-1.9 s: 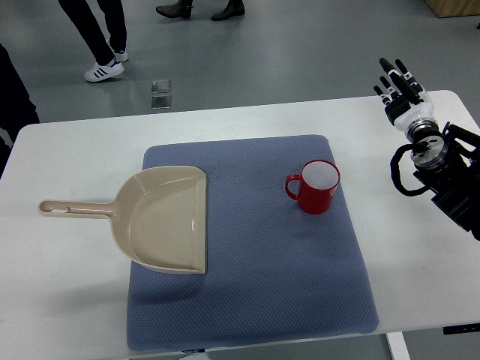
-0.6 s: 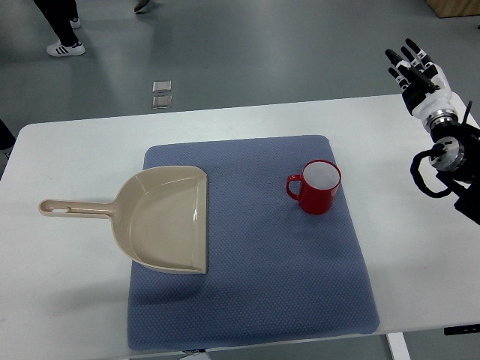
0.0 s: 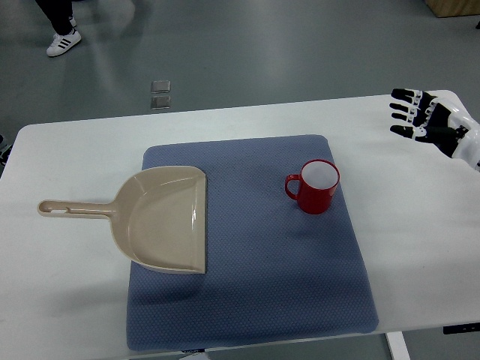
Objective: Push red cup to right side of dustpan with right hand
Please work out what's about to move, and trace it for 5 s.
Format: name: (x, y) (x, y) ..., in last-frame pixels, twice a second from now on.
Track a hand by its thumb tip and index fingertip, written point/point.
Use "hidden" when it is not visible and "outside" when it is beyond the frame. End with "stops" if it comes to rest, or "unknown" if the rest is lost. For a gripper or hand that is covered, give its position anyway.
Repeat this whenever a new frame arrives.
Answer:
right robot hand: (391, 129)/(392, 93) (358, 168)/(349, 128) (352, 166)/(345, 126) (347, 164)/(340, 125) (341, 172)/(334, 132) (334, 180)/(328, 139) (325, 185)/(319, 143) (319, 184)/(316, 142) (315, 184)/(313, 142) (313, 186)/(311, 143) (311, 187)/(309, 143)

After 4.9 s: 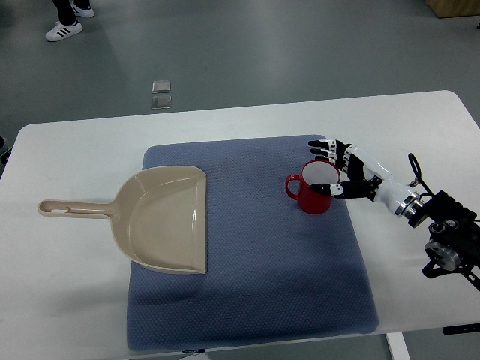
red cup: (315, 187) (315, 187) (314, 187) (314, 187) (313, 187) (309, 188) (308, 188) (303, 193) (289, 200) (263, 211) (243, 219)
right robot hand: (311, 187)/(309, 143) (311, 187)/(308, 141) (306, 192)/(301, 146) (304, 195)/(298, 148) (301, 196)/(296, 149) (293, 199)/(291, 152) (292, 197)/(291, 152) (289, 204)/(287, 159) (275, 213)/(272, 168) (249, 223)/(246, 178) (230, 231)/(226, 185)

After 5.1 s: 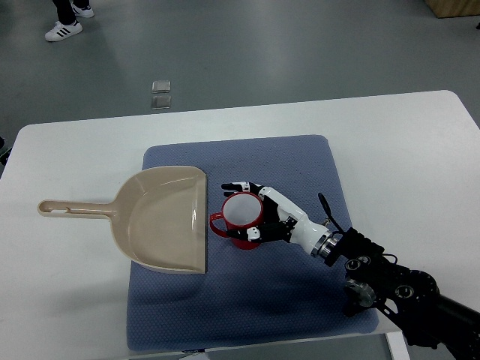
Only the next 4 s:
red cup: (239, 220) (229, 226) (223, 231) (218, 236) stops
right robot hand: (227, 233)/(222, 186) (217, 240)/(212, 192) (211, 246)/(205, 198) (207, 253)/(198, 204) (206, 247)/(197, 199) (207, 230)/(200, 180) (231, 185)/(229, 137) (286, 109)/(296, 76) (319, 93)/(337, 67)

